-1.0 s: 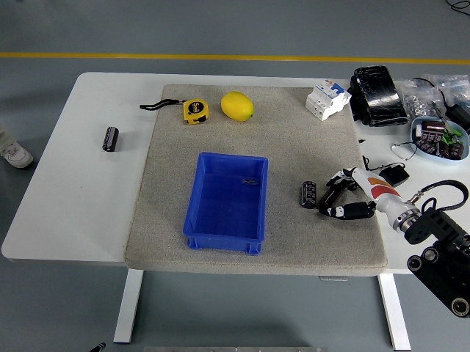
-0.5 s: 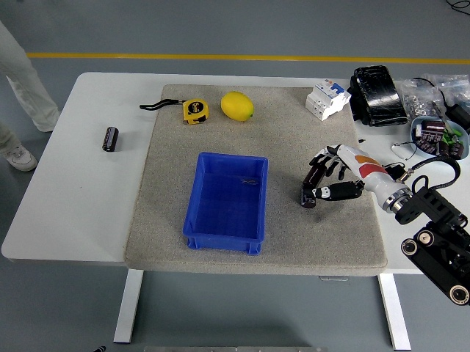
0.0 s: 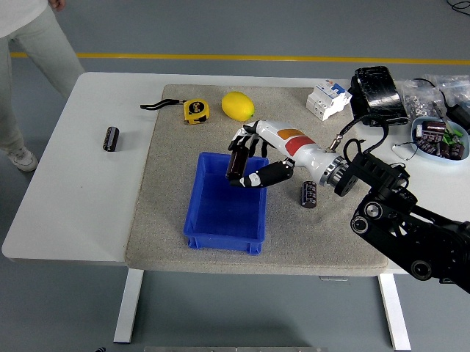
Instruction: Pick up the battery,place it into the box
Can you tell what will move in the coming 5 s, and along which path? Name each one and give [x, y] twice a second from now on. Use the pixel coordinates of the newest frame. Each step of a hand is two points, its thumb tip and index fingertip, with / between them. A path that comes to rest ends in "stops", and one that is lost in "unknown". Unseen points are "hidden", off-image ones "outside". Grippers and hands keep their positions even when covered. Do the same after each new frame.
long black cylindrical battery: [237, 164] [225, 226] [226, 226] [226, 226] [226, 226] [228, 226] [229, 226] [228, 227] [231, 226] [241, 225] [235, 224]
short black cylindrical battery: [309, 194] [309, 194] [309, 194] [309, 194] [309, 194] [314, 195] [311, 186] [276, 165] [215, 184] [207, 224] [214, 224]
right robot hand: [230, 183]/[229, 149] [230, 214]/[213, 150] [269, 187]/[263, 133] [298, 195]/[297, 157] [295, 208]/[295, 175] [300, 209]/[305, 188] [297, 197]/[303, 177] [261, 178]/[266, 156] [208, 195]/[204, 161] [224, 201]/[206, 133] [281, 138]/[279, 78]

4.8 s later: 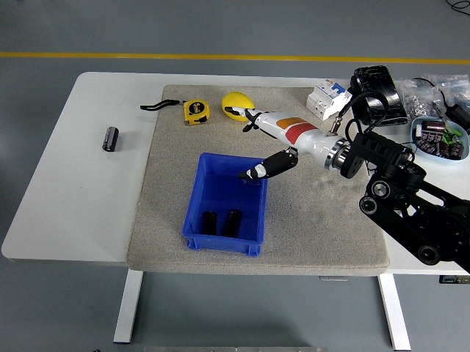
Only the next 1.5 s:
long black cylindrical battery: [232, 224] [239, 224] stops
short black cylindrical battery: [209, 224] [222, 224] stops
right robot hand: [239, 176]/[225, 109] [345, 81]/[359, 32] outside outside

